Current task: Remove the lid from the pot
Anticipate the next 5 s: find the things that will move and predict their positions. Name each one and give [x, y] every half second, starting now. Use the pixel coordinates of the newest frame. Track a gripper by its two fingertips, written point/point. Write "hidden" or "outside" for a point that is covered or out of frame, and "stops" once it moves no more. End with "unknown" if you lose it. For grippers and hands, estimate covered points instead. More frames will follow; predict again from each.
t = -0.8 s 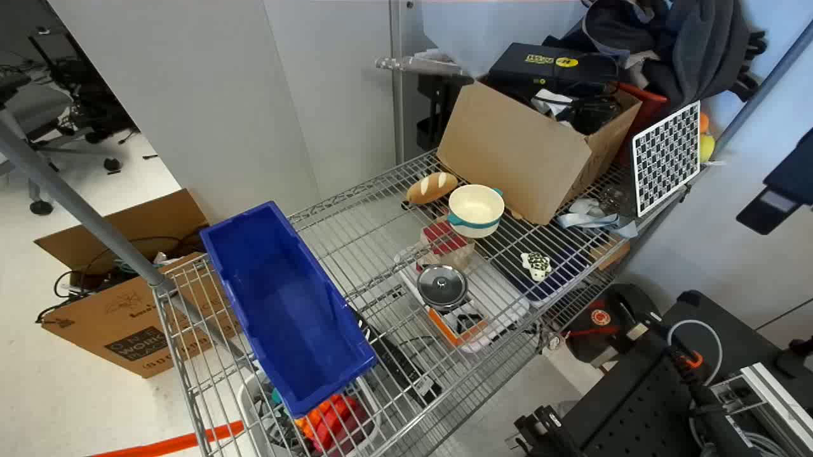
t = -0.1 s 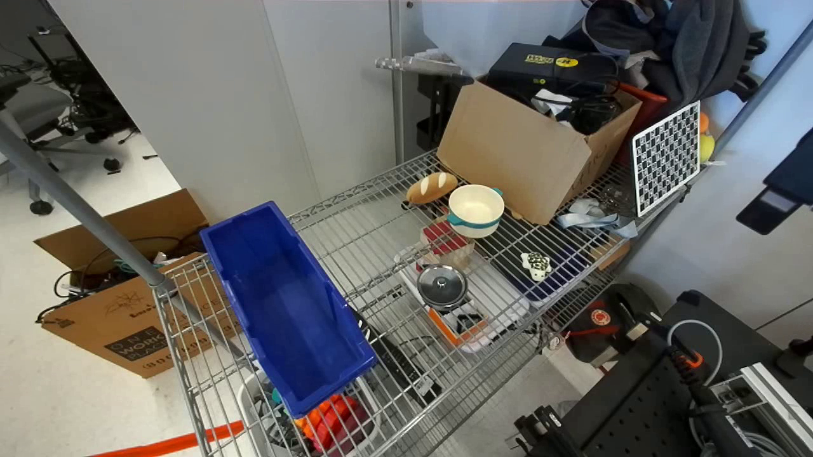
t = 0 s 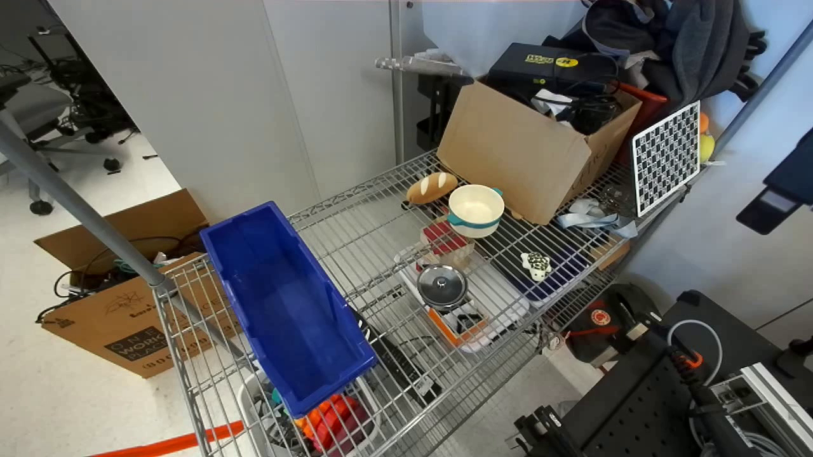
round metal pot lid: [442, 286] [442, 286] [442, 286] [442, 286] [442, 286] [442, 286] [442, 286] [444, 286] [447, 287] [452, 293] [458, 303]
gripper: [802, 181]/[754, 221] [801, 183]/[753, 222] [668, 199]/[610, 230] [545, 227]/[493, 252] [485, 241]/[439, 262] [469, 247]/[427, 267] [465, 258]/[425, 277] [462, 268]/[430, 283] [452, 274]/[443, 278] [449, 264]/[440, 267] [458, 277]/[448, 282]

